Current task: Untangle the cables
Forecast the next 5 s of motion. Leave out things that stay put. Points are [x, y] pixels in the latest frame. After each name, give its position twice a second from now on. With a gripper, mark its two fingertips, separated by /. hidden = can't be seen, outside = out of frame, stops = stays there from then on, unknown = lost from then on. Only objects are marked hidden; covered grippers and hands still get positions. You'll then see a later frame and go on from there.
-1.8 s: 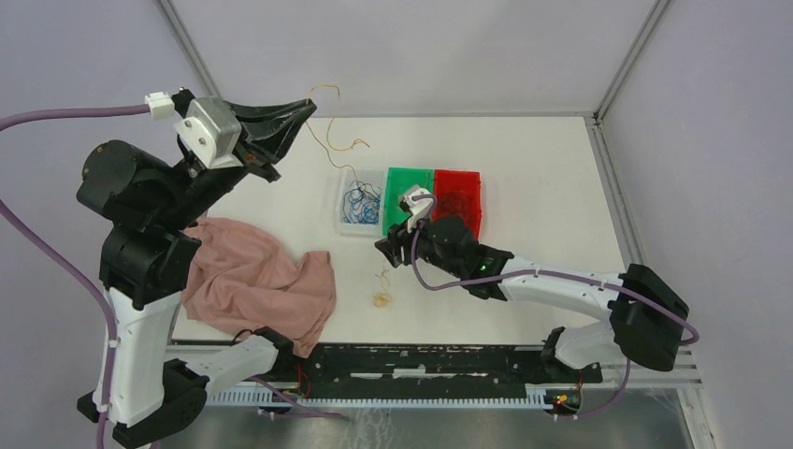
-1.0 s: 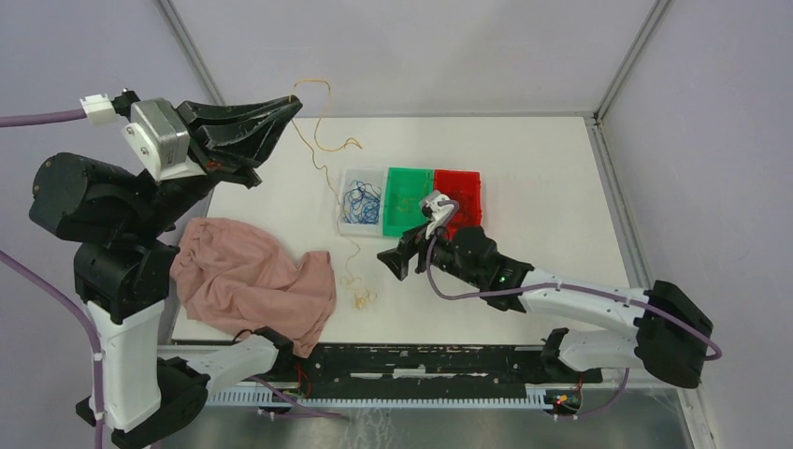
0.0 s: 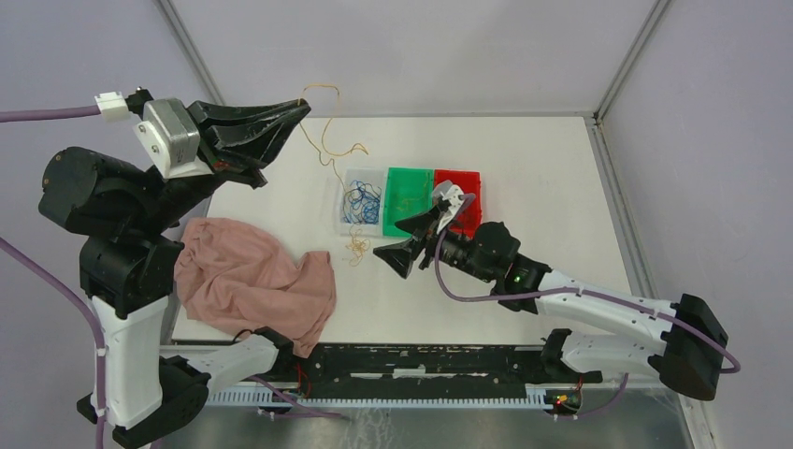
long yellow cable: [333, 158] [339, 174] [329, 165] [314, 165] [280, 113] [347, 145] [395, 167] [403, 164] [411, 160] [411, 169] [409, 184]
small knotted yellow cable: [356, 248] [367, 316] [362, 275] [363, 290] [376, 317] stops
robot's left gripper: [312, 100]/[312, 100] [316, 99]/[316, 99] [306, 90]/[306, 90] [287, 80]/[287, 80] [204, 25]/[204, 25] [326, 87]/[326, 87] [379, 113]/[379, 113] [399, 111]/[399, 111] [407, 101]/[407, 101] stops
robot's right gripper: [374, 249]/[394, 224] [344, 246]/[362, 224] [349, 263]/[359, 252] [353, 270]/[360, 263] [380, 294]/[389, 287] [376, 267]/[393, 251] [417, 239]/[444, 230] [440, 232]/[468, 226] [450, 229]/[478, 224] stops

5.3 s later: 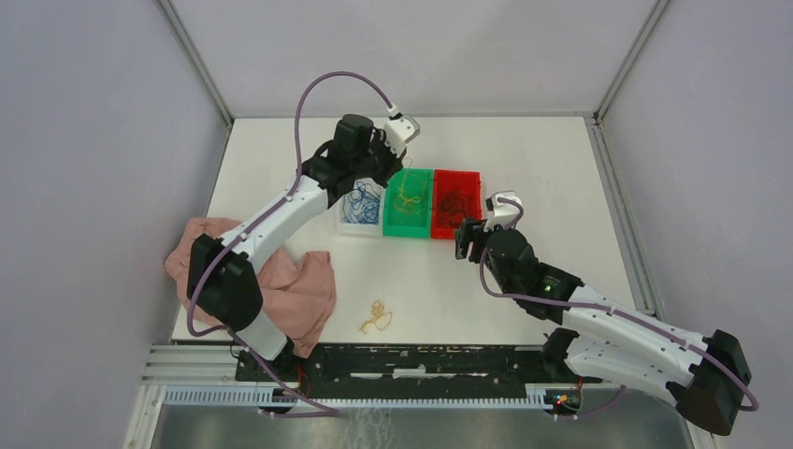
small knotted yellow cable: [377, 318] [377, 318] [377, 318] [377, 318] [377, 318] [377, 318] [377, 318] [383, 291] [399, 215] [402, 209] [412, 203]
robot's left gripper: [402, 166]/[402, 166] [405, 177]/[405, 177] [408, 190]/[408, 190] [411, 193]/[411, 193] [404, 186]/[413, 198] [394, 154]/[414, 178] [316, 122]/[347, 138] [283, 165]/[314, 176] [283, 174]/[313, 183] [283, 172]/[312, 182] [278, 181]/[307, 189]
robot's right gripper: [456, 230]/[482, 227] [456, 232]/[482, 229] [458, 232]/[483, 229] [459, 232]/[483, 230] [457, 231]/[484, 228] [439, 246]/[469, 235] [382, 300]/[400, 274] [384, 289]/[384, 289] [405, 193]/[405, 193] [406, 181]/[424, 169] [457, 176]/[493, 167]

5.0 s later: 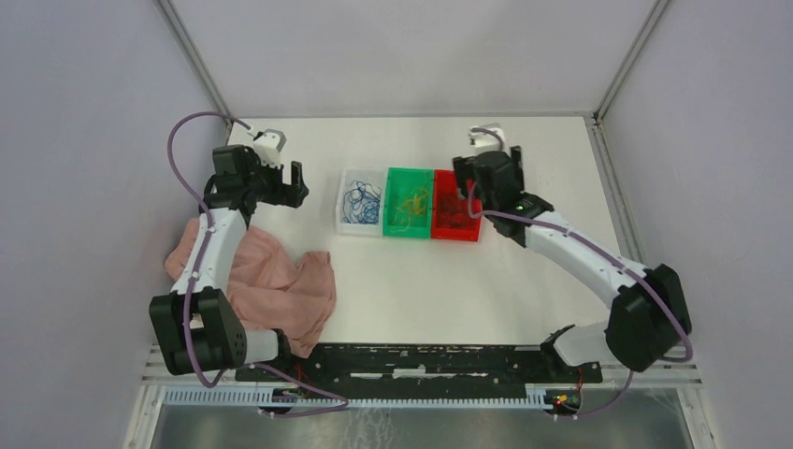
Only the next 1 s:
robot's left gripper: [277, 183]/[307, 190] [288, 221]/[316, 224] [284, 217]/[313, 219]
robot's right gripper: [469, 177]/[506, 170] [560, 218]/[594, 233] [551, 219]/[584, 233]

